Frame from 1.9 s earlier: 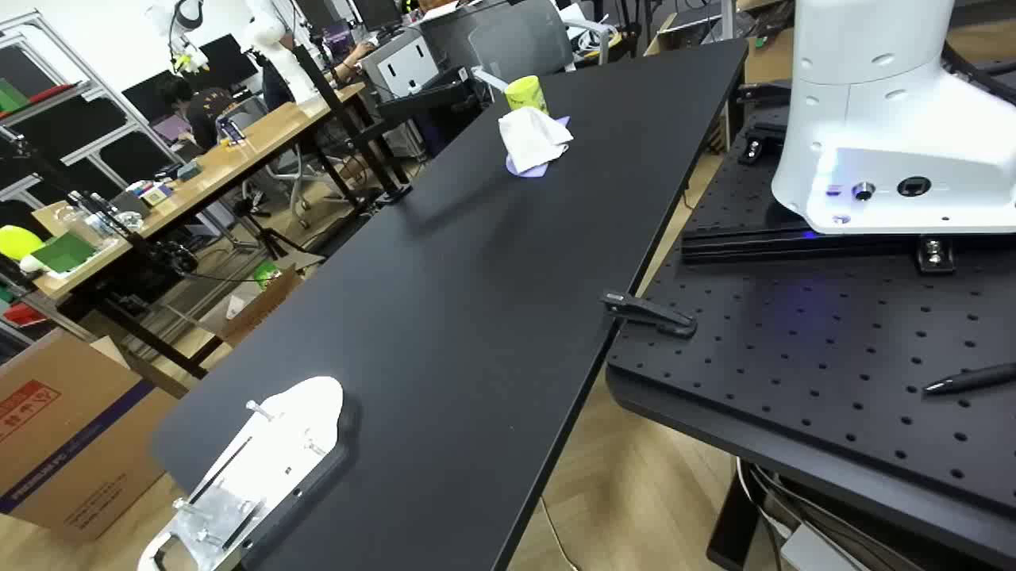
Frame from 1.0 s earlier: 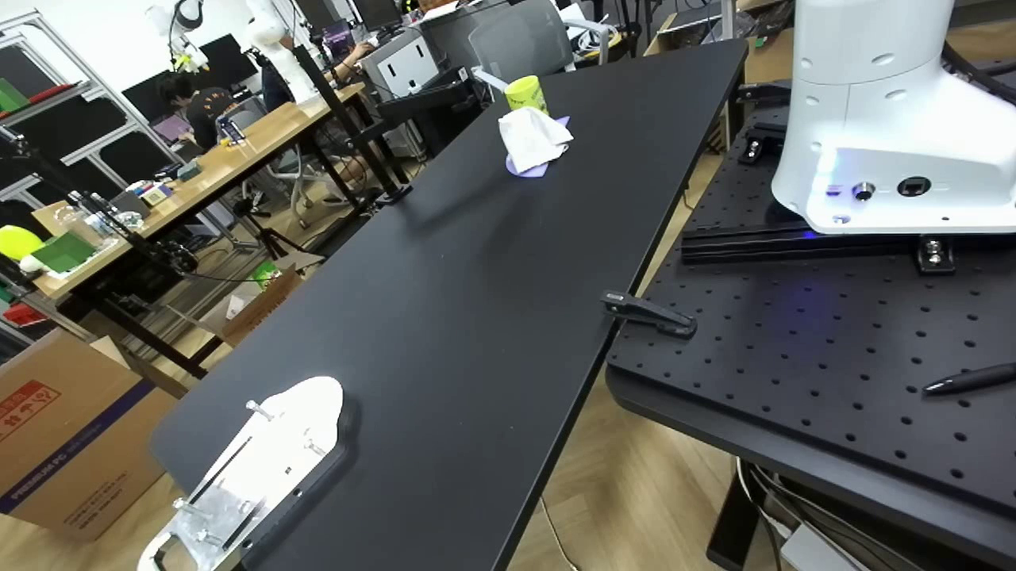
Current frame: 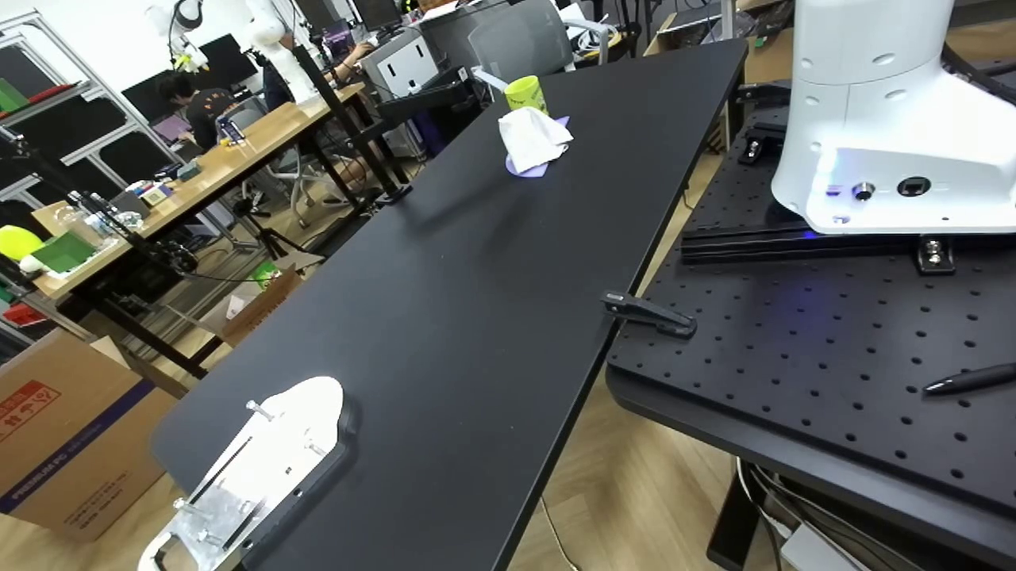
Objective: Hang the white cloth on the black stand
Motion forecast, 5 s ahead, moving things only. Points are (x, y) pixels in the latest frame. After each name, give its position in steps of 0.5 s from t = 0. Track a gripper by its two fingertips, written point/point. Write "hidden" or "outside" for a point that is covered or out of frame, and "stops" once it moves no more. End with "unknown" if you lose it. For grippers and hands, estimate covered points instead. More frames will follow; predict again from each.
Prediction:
black robot gripper: outside outside (518, 41)/(524, 22) (518, 42)/(524, 23) (523, 55)/(527, 35) (534, 89)/(537, 69) (538, 107)/(541, 89) (541, 123)/(544, 108) (541, 119)/(543, 114) (535, 110)/(538, 100) (528, 106)/(531, 86)

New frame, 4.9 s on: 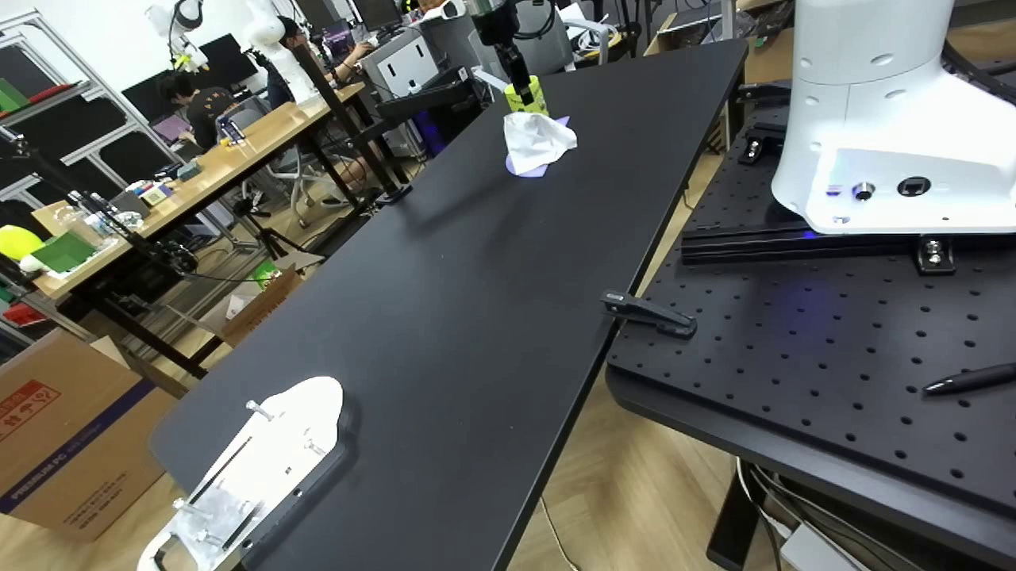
white cloth: (537, 141) (536, 141) (535, 141) (533, 141) (520, 127) (483, 100) (444, 75) (421, 59) (444, 75) (460, 89) (453, 95)
black robot gripper: (529, 105)/(532, 86) (526, 112)/(529, 92) (527, 132)/(530, 111) (524, 135)/(526, 125) (506, 114)/(509, 110) (464, 83)/(467, 78) (424, 56)/(427, 51) (400, 39)/(403, 34) (421, 58)/(424, 53) (436, 77)/(440, 72) (437, 95)/(440, 91)

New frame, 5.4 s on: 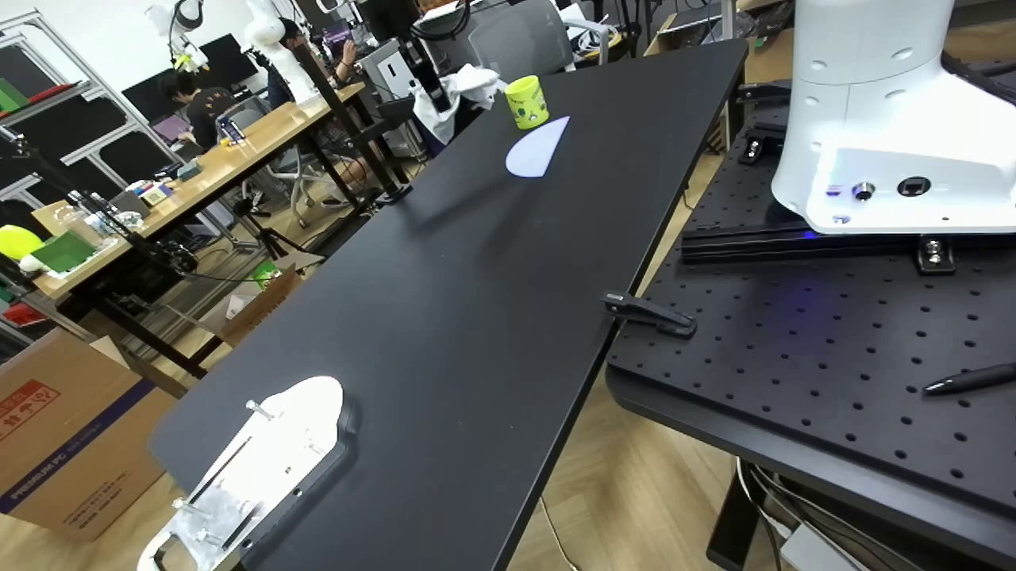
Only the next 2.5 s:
black robot gripper: (441, 111)/(444, 106) (443, 119)/(447, 114) (428, 97)/(431, 92) (424, 76)/(427, 71) (426, 75)/(430, 66) (428, 73)/(433, 62)

